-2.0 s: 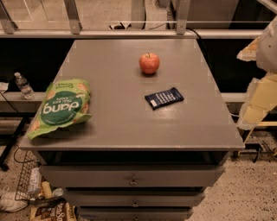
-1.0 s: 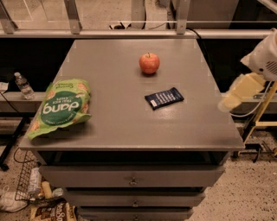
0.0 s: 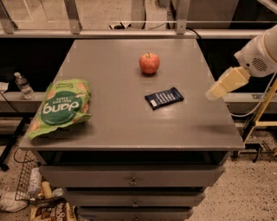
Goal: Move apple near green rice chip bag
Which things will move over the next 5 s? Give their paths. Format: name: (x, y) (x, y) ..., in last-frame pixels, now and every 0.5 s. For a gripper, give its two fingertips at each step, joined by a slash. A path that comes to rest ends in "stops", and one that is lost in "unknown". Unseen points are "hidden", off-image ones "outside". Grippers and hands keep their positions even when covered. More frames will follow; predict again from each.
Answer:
robot gripper: (209, 96)/(235, 55) (194, 78)/(223, 43) (179, 65)/(209, 34) (166, 64)/(196, 32) (154, 63)/(182, 31) (147, 66)/(174, 34) (142, 68)/(166, 36) (137, 69)/(159, 38) (135, 71)/(155, 40) (134, 72)/(152, 45) (137, 71)/(145, 58)

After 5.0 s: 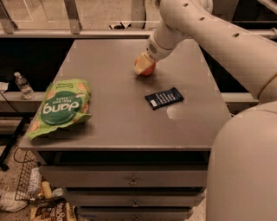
red apple: (145, 65) (147, 62) (155, 54) (155, 55) (145, 62) (130, 72) (117, 84) (113, 90) (111, 92) stops
robot gripper: (137, 71)/(145, 58) (140, 69)/(147, 56) (148, 61)/(155, 48) (147, 62)/(155, 49) (139, 70)/(144, 55) (127, 82)/(130, 65) (116, 96)/(116, 77) (113, 102)/(111, 82) (111, 106)/(109, 85) stops

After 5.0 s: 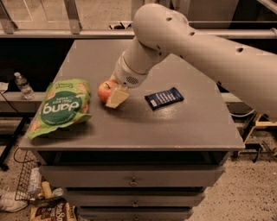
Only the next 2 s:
robot gripper: (110, 106)/(108, 85) (111, 111)/(110, 80) (116, 118)/(118, 69) (129, 118)/(132, 68) (153, 120)/(161, 70)

